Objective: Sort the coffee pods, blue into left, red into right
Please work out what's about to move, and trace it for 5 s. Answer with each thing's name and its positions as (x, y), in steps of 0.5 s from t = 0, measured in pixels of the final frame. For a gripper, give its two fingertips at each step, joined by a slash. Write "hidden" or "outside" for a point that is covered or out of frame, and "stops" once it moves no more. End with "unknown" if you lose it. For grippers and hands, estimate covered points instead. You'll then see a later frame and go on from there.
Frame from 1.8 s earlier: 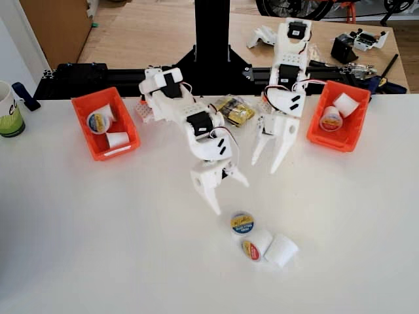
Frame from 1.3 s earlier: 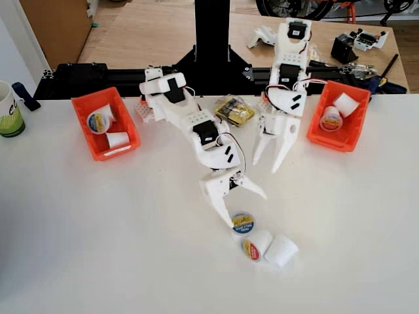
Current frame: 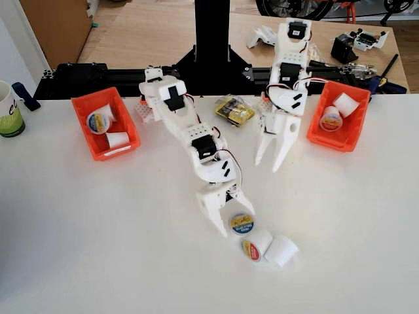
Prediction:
blue-lidded coffee pod: (242, 224) (242, 224) (243, 225) (244, 223) (241, 211) (216, 192) (186, 167) (134, 129) (93, 108) (88, 101) (97, 113)
red-lidded coffee pod: (257, 245) (257, 245) (257, 246) (258, 246) (256, 244) (255, 243) (253, 241) stops
left gripper: (226, 236)/(254, 214) (231, 236)/(255, 215) (235, 239)/(257, 219) (235, 235)/(256, 215) (229, 218)/(250, 197) (203, 199)/(226, 178) (172, 173)/(197, 153) (120, 133)/(146, 118) (77, 107)/(106, 100) (71, 91)/(104, 87) (84, 93)/(121, 88)
right gripper: (274, 171)/(256, 164) (274, 171)/(257, 164) (278, 172)/(260, 165) (279, 172)/(262, 166) (278, 172)/(261, 166) (271, 171)/(254, 164) (263, 171)/(247, 163) (254, 170)/(239, 161) (243, 171)/(230, 163) (232, 180)/(221, 171) (236, 198)/(222, 187)

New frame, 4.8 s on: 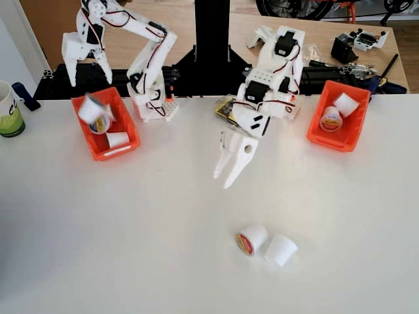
blue-lidded coffee pod: (92, 109) (106, 119) (114, 126) stops
red-lidded coffee pod: (251, 240) (251, 240) (251, 240) (251, 240) (248, 240) (255, 214) (268, 183) (298, 119) (336, 94) (336, 116) (336, 130)
left gripper: (73, 86)/(110, 82) (100, 103)/(137, 98) (130, 123)/(163, 113) (146, 134)/(174, 121) (148, 136)/(177, 123) (149, 137)/(177, 125) (155, 139)/(181, 126) (161, 149)/(188, 135) (179, 161)/(201, 145) (187, 166)/(208, 150) (192, 169)/(212, 153)
right gripper: (225, 188)/(214, 178) (253, 214)/(233, 200) (268, 234)/(245, 217) (264, 242)/(242, 224) (257, 248)/(238, 229) (263, 224)/(247, 204) (277, 192)/(261, 172) (306, 128)/(289, 110) (346, 106)/(325, 96) (350, 105)/(326, 102) (329, 131)/(304, 129)

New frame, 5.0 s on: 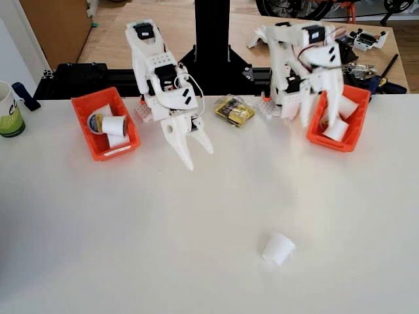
white coffee pod: (279, 249) (280, 250) (281, 251) (282, 253) (279, 249) (268, 214) (271, 151) (276, 110) (276, 108) (291, 108) (341, 85)
right gripper: (330, 127)/(305, 126) (318, 184)/(286, 178) (307, 241)/(268, 230) (302, 258)/(267, 248) (295, 261)/(265, 250) (283, 226)/(256, 211) (284, 163)/(260, 146) (288, 123)/(268, 105) (287, 121)/(271, 103) (301, 118)/(282, 104) (357, 89)/(329, 87)

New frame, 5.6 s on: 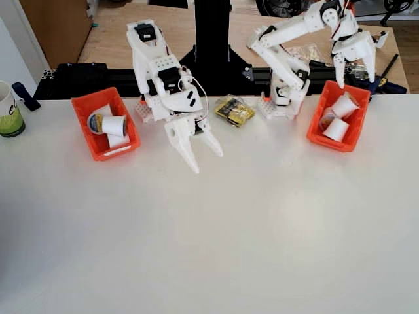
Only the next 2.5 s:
left gripper: (198, 173)/(222, 156) (183, 184)/(201, 173) (171, 173)/(184, 173) (168, 152)/(170, 149) (159, 155)/(162, 152) (151, 158)/(154, 156)
right gripper: (372, 82)/(342, 88) (315, 142)/(303, 141) (296, 146)/(294, 140) (293, 125)/(290, 122) (291, 136)/(288, 133) (288, 148)/(286, 144)

